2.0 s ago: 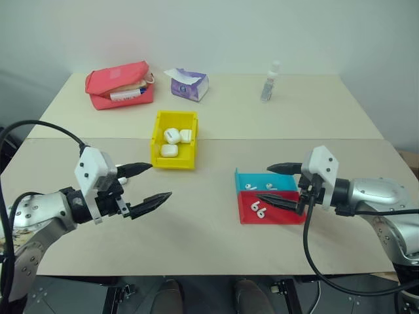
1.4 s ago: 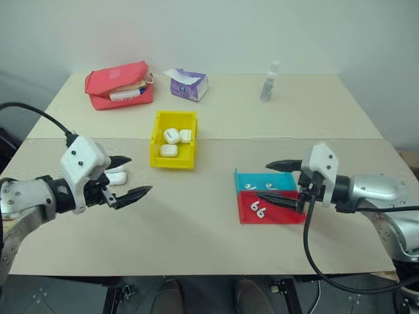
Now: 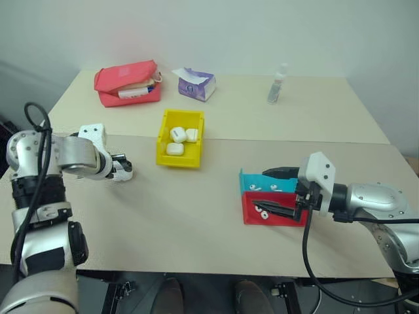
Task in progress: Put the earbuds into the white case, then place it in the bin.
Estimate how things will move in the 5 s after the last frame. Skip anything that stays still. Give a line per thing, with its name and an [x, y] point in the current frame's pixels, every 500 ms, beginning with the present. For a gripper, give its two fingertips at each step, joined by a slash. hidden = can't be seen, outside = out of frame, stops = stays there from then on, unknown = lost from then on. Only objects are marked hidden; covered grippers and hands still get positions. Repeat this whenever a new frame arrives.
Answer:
white earbud case: [122, 171] [122, 171] [122, 171] [109, 152] [167, 117] [195, 126] [200, 145] [206, 147] stops
left gripper: [122, 163]/[130, 169] [126, 167]/[137, 175] [127, 167]/[137, 175] [112, 153]/[122, 160] [165, 119]/[182, 130] [191, 127]/[211, 146] [195, 143]/[215, 169] [200, 145]/[221, 171] stops
right gripper: [262, 173]/[251, 201] [262, 172]/[251, 200] [261, 173]/[250, 201] [262, 175]/[251, 204] [260, 173]/[249, 202] [261, 179]/[255, 206] [264, 192]/[264, 213] [263, 202]/[269, 223] [262, 207]/[267, 226] [261, 209]/[266, 226] [262, 215]/[264, 223]

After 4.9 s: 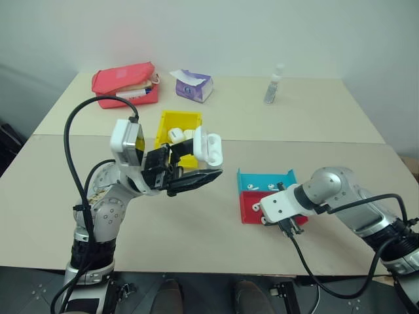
white earbud case: [208, 148] [208, 148] [217, 138] [220, 134] [220, 136] [219, 136] [214, 132] [208, 136] [205, 137] stops
white earbud: [264, 218] [264, 217] [266, 122] [237, 107] [227, 122] [226, 128] [220, 126] [214, 129] [211, 130] stops
left gripper: [202, 145]/[223, 171] [202, 145]/[223, 171] [210, 136]/[230, 161] [213, 133]/[232, 156] [213, 135]/[232, 159] [213, 135]/[231, 158] [208, 133]/[227, 155] [203, 136]/[223, 158] [200, 137]/[220, 159] stops
right gripper: [263, 215]/[264, 224] [260, 212]/[262, 221] [265, 117]/[258, 126] [237, 101]/[228, 109] [227, 114]/[219, 124] [226, 119]/[213, 151] [255, 105]/[240, 135] [263, 138]/[261, 159] [269, 165]/[273, 181] [272, 176]/[275, 189] [271, 180]/[273, 191]

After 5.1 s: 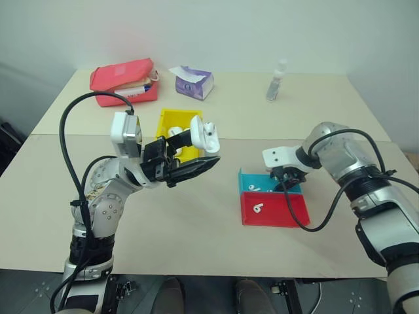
white earbud case: [205, 136] [205, 136] [204, 137] [204, 138] [204, 138] [205, 136] [206, 135] [215, 132] [220, 133] [219, 132] [218, 130]
white earbud: [209, 129] [209, 129] [209, 130] [208, 131] [209, 131] [209, 130] [211, 129] [221, 124] [227, 126] [225, 125] [224, 123]
white earbud: [254, 188] [254, 188] [254, 188] [253, 190] [252, 190] [250, 189] [257, 164] [270, 111] [225, 137] stops
left gripper: [199, 135]/[221, 157] [199, 136]/[221, 159] [198, 137]/[219, 160] [198, 138]/[219, 160] [198, 138]/[219, 160] [199, 137]/[220, 159] [200, 136]/[223, 158] [209, 132]/[228, 153] [215, 133]/[234, 154] [214, 132]/[233, 153] [213, 131]/[232, 151]
right gripper: [270, 180]/[273, 191] [263, 164]/[266, 179] [251, 169]/[254, 183] [249, 179]/[253, 190] [248, 184]/[251, 194] [247, 186]/[250, 193] [255, 162]/[254, 168] [272, 103]/[265, 109] [227, 122]/[221, 130] [229, 129]/[221, 145] [230, 135]/[221, 159]

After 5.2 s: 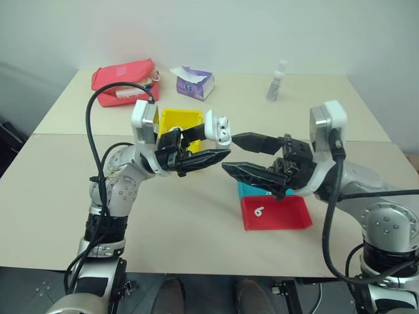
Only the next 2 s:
white earbud case: [218, 129] [222, 137] [225, 145] [202, 122] [178, 112]
left gripper: [212, 130]/[231, 150] [217, 135]/[233, 155] [220, 140]/[234, 160] [197, 121]/[212, 133] [174, 114]/[188, 116]
right gripper: [230, 138]/[221, 165] [233, 140]/[228, 157] [235, 143]/[233, 150] [238, 149]/[236, 151] [234, 154]/[234, 156]

